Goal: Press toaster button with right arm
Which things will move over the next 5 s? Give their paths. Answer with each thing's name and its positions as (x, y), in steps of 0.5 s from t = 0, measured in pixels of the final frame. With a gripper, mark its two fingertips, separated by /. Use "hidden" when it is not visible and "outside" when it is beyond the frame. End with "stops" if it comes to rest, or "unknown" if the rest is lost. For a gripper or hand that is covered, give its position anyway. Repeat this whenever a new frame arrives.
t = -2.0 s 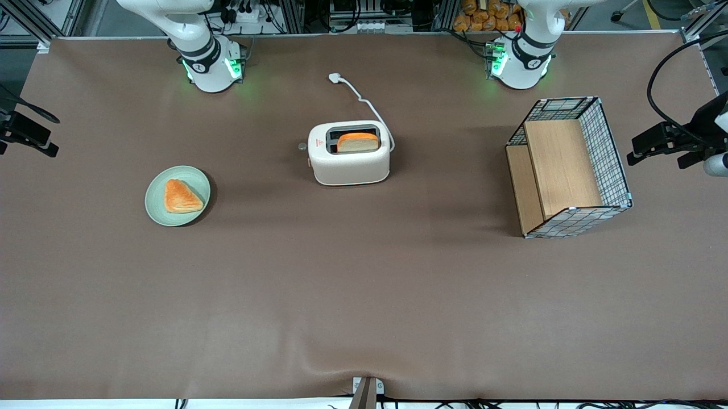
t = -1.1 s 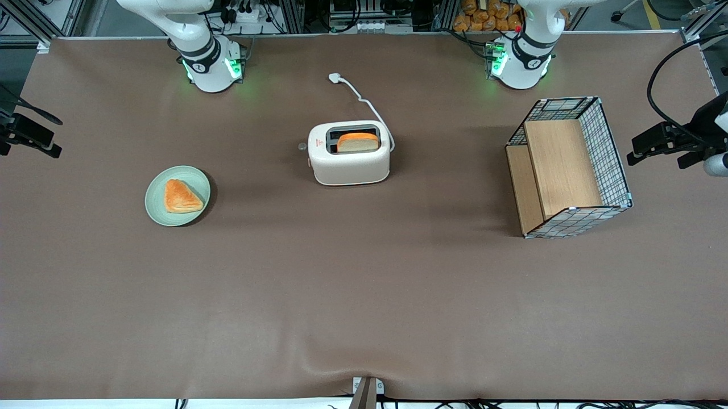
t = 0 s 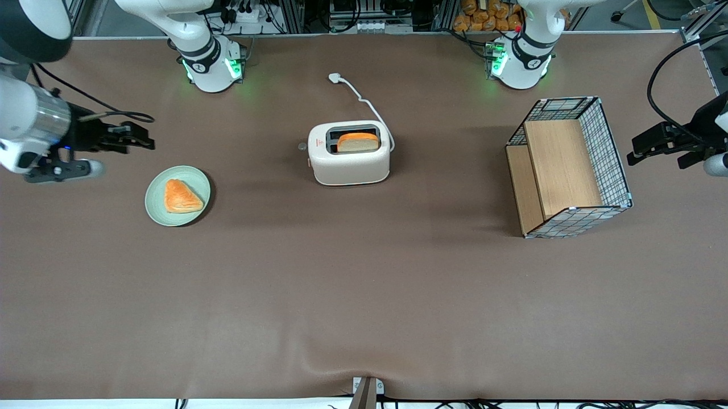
left gripper: (154, 148)/(154, 141) (192, 153)/(192, 147) (225, 154)/(225, 147) (252, 149)/(252, 140) (278, 145)/(278, 133) (295, 146)/(295, 134) (301, 148)/(301, 137) (305, 149)/(305, 139) (308, 152)/(308, 143) (310, 156)/(310, 148) (312, 157)/(312, 149)

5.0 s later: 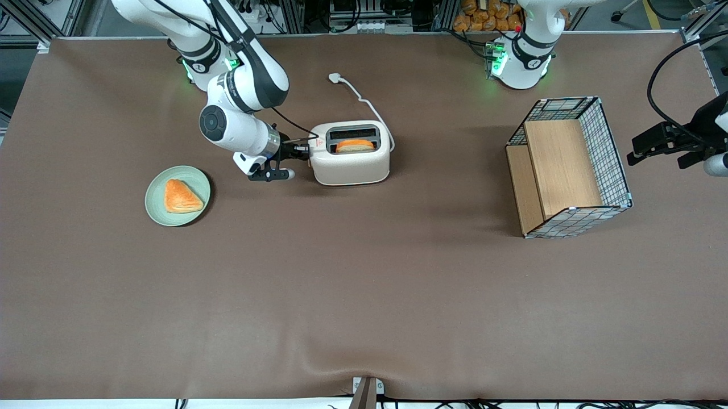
left gripper: (312, 157)/(312, 149) (312, 157)/(312, 149) (310, 156)/(310, 148) (307, 153)/(307, 145) (293, 152)/(292, 143) (261, 157)/(260, 148) (201, 171)/(201, 164) (151, 174)/(153, 167) (106, 163)/(109, 154) (89, 152)/(93, 143) (86, 145)/(89, 136)

